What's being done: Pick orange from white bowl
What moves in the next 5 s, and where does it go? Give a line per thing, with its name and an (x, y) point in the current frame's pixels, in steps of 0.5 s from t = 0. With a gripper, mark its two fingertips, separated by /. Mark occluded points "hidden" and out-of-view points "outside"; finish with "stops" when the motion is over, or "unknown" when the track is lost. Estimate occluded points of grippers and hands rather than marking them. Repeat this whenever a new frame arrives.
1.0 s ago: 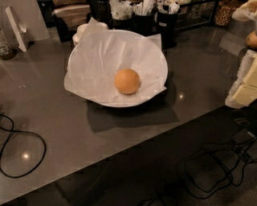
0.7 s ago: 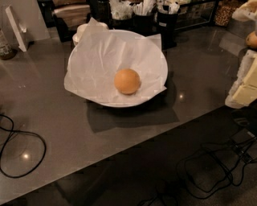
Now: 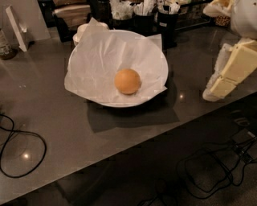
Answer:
robot gripper: (208, 98)/(205, 12) (176, 87)/(173, 13) (145, 77)/(141, 14) (124, 71)/(122, 15) (127, 72)/(126, 17) (129, 81)/(129, 31) (130, 89)/(132, 45) (129, 95)/(133, 54) (123, 96)/(128, 54) (122, 96)/(129, 50) (122, 97)/(130, 54)

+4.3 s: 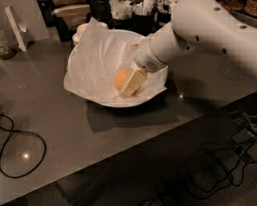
orange: (127, 81) (127, 81) (127, 81) (127, 81) (127, 81) (127, 81) (127, 81) (127, 81) (128, 80) (123, 71) (118, 57)
robot gripper: (122, 96)/(129, 48) (122, 96)/(130, 53) (122, 97)/(130, 57) (121, 95)/(126, 65) (120, 95)/(126, 64) (121, 98)/(128, 61) (120, 98)/(122, 68) (119, 95)/(119, 72) (119, 93)/(119, 71) (115, 85)/(115, 62) (109, 74)/(111, 43)

